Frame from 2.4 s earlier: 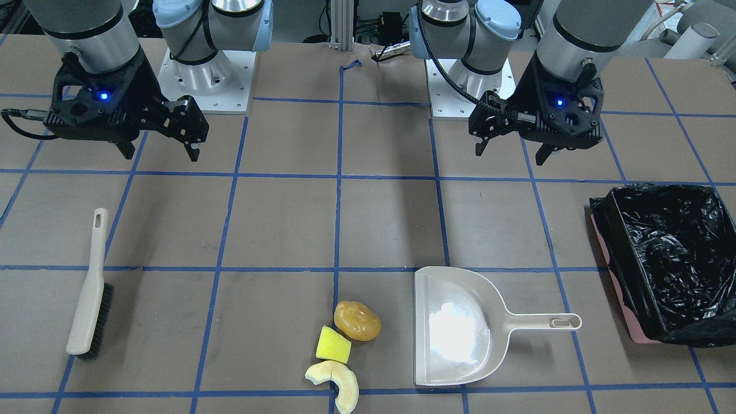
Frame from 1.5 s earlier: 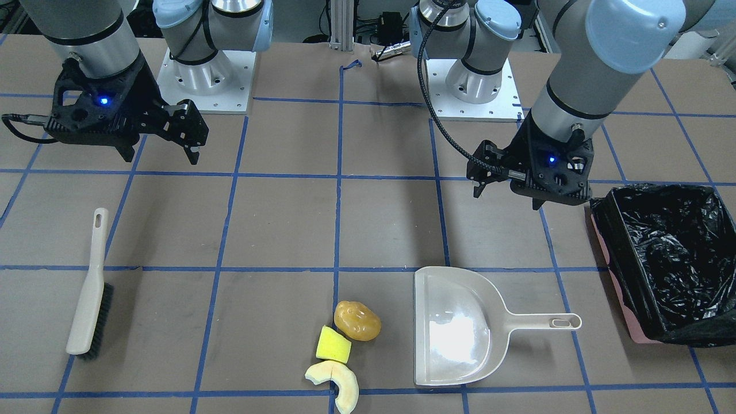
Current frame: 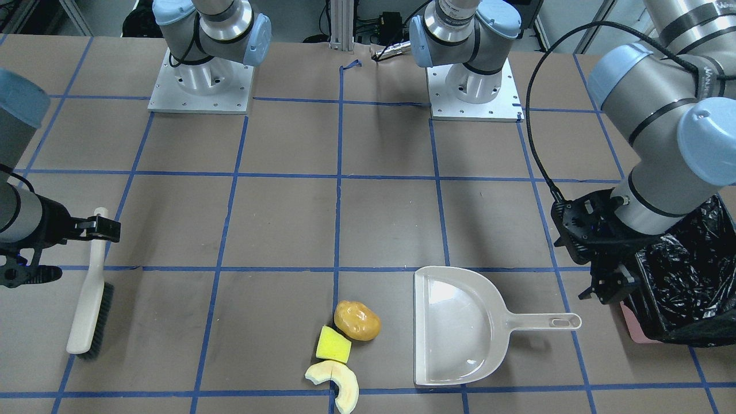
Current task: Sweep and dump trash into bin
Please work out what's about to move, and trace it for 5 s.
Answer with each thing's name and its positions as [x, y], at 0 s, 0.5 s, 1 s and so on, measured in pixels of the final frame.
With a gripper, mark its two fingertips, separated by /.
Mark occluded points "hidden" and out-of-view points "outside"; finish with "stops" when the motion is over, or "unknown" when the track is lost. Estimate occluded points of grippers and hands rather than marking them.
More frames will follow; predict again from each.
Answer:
white hand brush: [90, 291] [90, 291] [90, 291] [93, 290] [93, 291] [87, 294] [119, 319] [164, 352] [194, 366] [222, 364] [248, 354]
robot's left gripper: [579, 306]/[559, 258] [556, 334]/[544, 283] [544, 341]/[532, 291] [537, 346]/[524, 298] [533, 355]/[520, 308] [525, 351]/[512, 305] [519, 352]/[507, 310] [512, 346]/[504, 315] [505, 333]/[503, 327] stops
robot's right gripper: [116, 239]/[67, 241] [123, 234]/[77, 237] [122, 231]/[82, 235] [112, 229]/[94, 231] [105, 231]/[91, 231] [119, 236]/[104, 236] [153, 251]/[138, 252] [168, 275]/[152, 278] [191, 291]/[176, 294] [224, 295]/[209, 299] [250, 289]/[236, 293]

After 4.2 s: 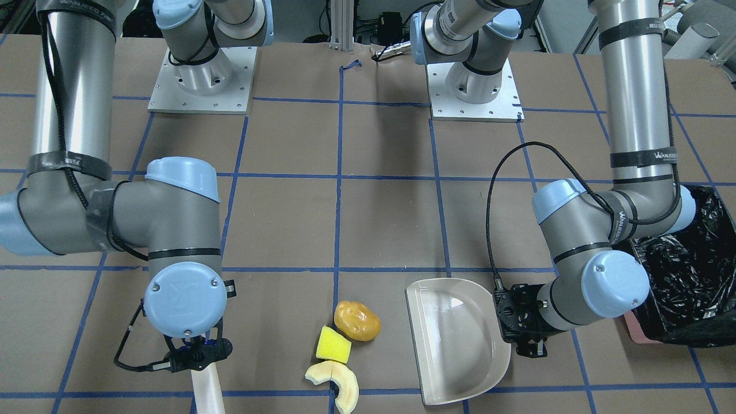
white hand brush: [204, 370] [230, 361] [257, 351] [281, 342] [296, 334] [309, 327] [321, 321] [332, 316] [343, 312] [353, 307] [364, 303]
brown potato: [358, 321] [358, 321] [358, 321] [358, 321] [358, 321] [360, 319] [364, 314] [369, 310] [376, 304] [385, 300] [394, 297]
yellow sponge piece: [333, 344] [333, 344] [333, 344] [334, 344] [335, 343] [340, 341] [347, 337] [355, 333] [365, 329] [375, 326] [386, 323]
pale curved melon slice: [336, 383] [336, 383] [336, 383] [336, 383] [338, 383] [342, 382] [346, 381] [352, 379] [362, 375] [372, 371] [381, 368]
robot's right gripper: [202, 295]/[187, 298] [234, 293]/[219, 297] [255, 287]/[242, 291] [273, 275]/[259, 277] [288, 268]/[275, 270] [308, 261]/[295, 262] [325, 255]/[313, 255] [336, 252]/[323, 251] [344, 249]/[332, 249] [357, 246]/[345, 245] [370, 243]/[358, 242]

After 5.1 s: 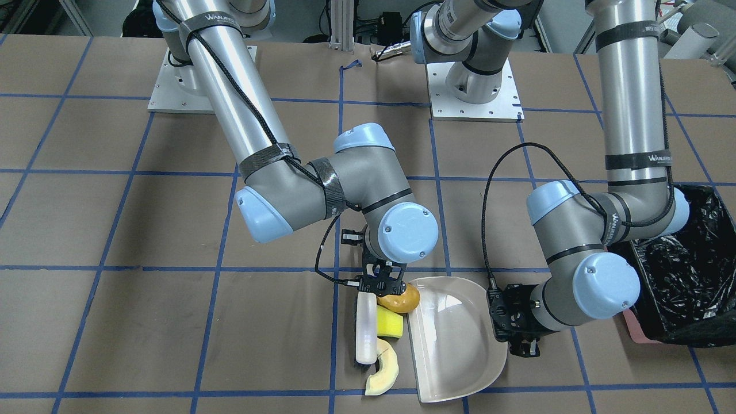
white hand brush: [367, 301] [376, 300] [386, 299] [398, 296] [412, 291] [426, 286] [433, 288] [427, 294] [396, 308] [384, 317] [379, 322]
brown potato: [397, 297] [407, 297] [417, 298] [429, 297] [442, 296] [455, 296] stops
yellow sponge piece: [389, 322] [398, 322] [408, 322] [421, 322] [436, 323] [452, 324] [458, 331] [461, 335] [458, 334] stops
pale curved melon slice: [383, 367] [389, 367] [396, 367] [402, 365] [407, 361] [413, 358] [416, 353] stops
robot's right gripper: [373, 242]/[361, 241] [385, 245]/[373, 243] [395, 243]/[383, 242] [405, 241]/[393, 239] [418, 235]/[406, 234] [433, 228]/[421, 227] [445, 226]/[433, 225] [440, 225]/[428, 224] [411, 230]/[398, 230] [372, 256]/[359, 255] [371, 265]/[358, 264]

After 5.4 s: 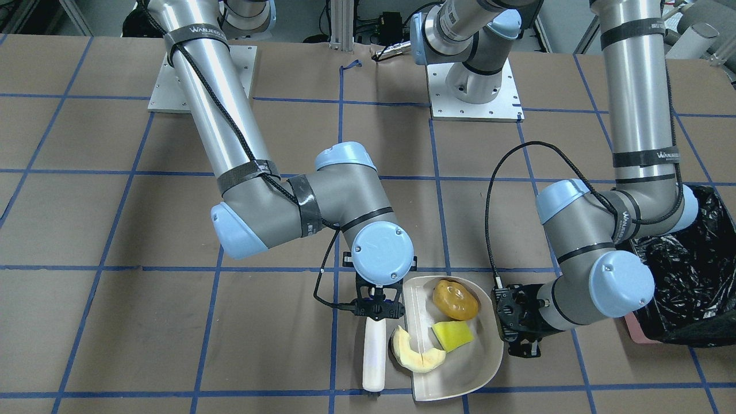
white hand brush: [376, 327] [404, 313] [424, 305] [421, 300] [360, 301] [299, 301] [238, 301] [171, 298] [104, 294] [86, 292] [88, 291]
white dustpan: [466, 336] [466, 336] [466, 336] [466, 336] [469, 335] [472, 334] [485, 328] [550, 299] [615, 270] [669, 233] [707, 200]
brown potato: [455, 300] [455, 300] [458, 301] [463, 302] [465, 300] [466, 298] [479, 291] [539, 261] [599, 231] [655, 197] [698, 168]
yellow sponge piece: [453, 336] [463, 337] [470, 340] [476, 341] [479, 340] [483, 338] [497, 332] [564, 302] [631, 273] [686, 235] [725, 202]
pale curved melon slice: [415, 352] [433, 354] [446, 354] [456, 353] [458, 351] [460, 350] [474, 343] [542, 315] [610, 287] [668, 249] [709, 215]
robot's left gripper: [494, 332]/[493, 328] [494, 332]/[493, 328] [494, 332]/[493, 327] [494, 332]/[493, 327] [494, 332]/[493, 327] [498, 328]/[497, 324] [514, 323]/[512, 319] [551, 303]/[549, 299] [635, 263]/[632, 259] [706, 219]/[703, 215] outside
robot's right gripper: [388, 262]/[376, 261] [414, 254]/[402, 252] [433, 242]/[422, 241] [439, 239]/[427, 238] [392, 247]/[380, 245] [314, 239]/[301, 236] [224, 229]/[212, 227] [133, 221]/[120, 221] [105, 228]/[91, 228] [109, 229]/[96, 229] [110, 230]/[96, 230]

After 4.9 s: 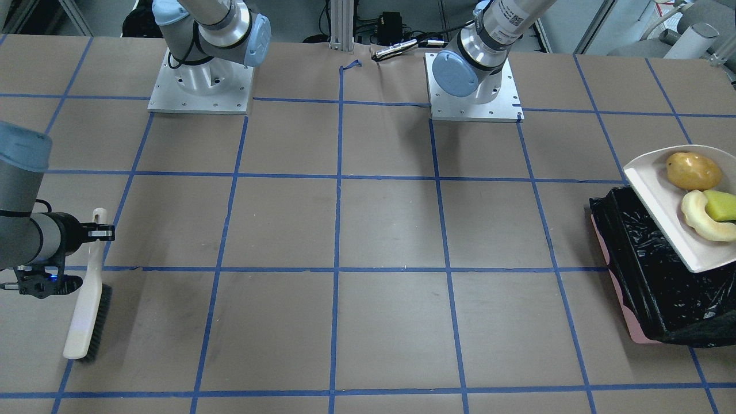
white dustpan: [703, 204] [716, 192] [719, 186] [719, 183] [718, 184] [719, 185] [722, 184] [727, 183] [731, 182] [732, 183] [726, 187]
brown potato: [693, 171] [705, 161] [707, 156] [703, 160] [688, 176] [667, 192] [632, 217] stops
yellow sponge piece: [722, 206] [731, 194] [731, 188] [727, 191] [722, 200] [722, 201] [725, 201] [724, 208] [714, 218] [684, 232] [684, 232]
pale curved melon slice: [705, 219] [715, 207] [714, 200] [710, 204] [707, 213] [708, 214] [713, 214] [707, 225] [693, 238] [662, 251] [662, 251]
robot's left gripper: [734, 196]/[731, 192] outside outside outside outside outside outside outside outside outside outside
robot's right gripper: [110, 230]/[97, 229] [108, 230]/[94, 230] [108, 231]/[94, 231] [108, 235]/[95, 234] [109, 236]/[95, 236] [114, 237]/[90, 236] [111, 244]/[74, 242] [104, 236]/[53, 233] [129, 213]/[72, 208] [178, 191]/[117, 186] [172, 173]/[108, 168]

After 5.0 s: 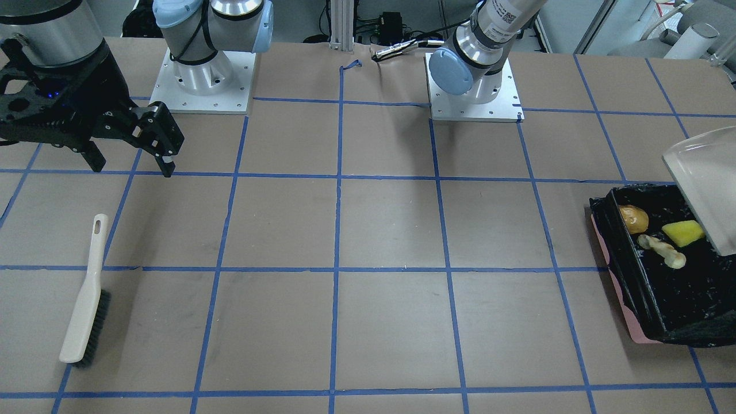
white dustpan: [727, 186] [689, 215] [647, 245] [537, 298] [513, 313] [494, 326] [483, 333] stops
robot's left gripper: outside outside [662, 254]/[661, 250] [569, 304]/[569, 299] [526, 323]/[525, 318] [516, 334]/[516, 330] [512, 337]/[512, 333] [508, 336]/[508, 331] [516, 351]/[510, 311] [532, 353]/[517, 303] [548, 308]/[508, 266]

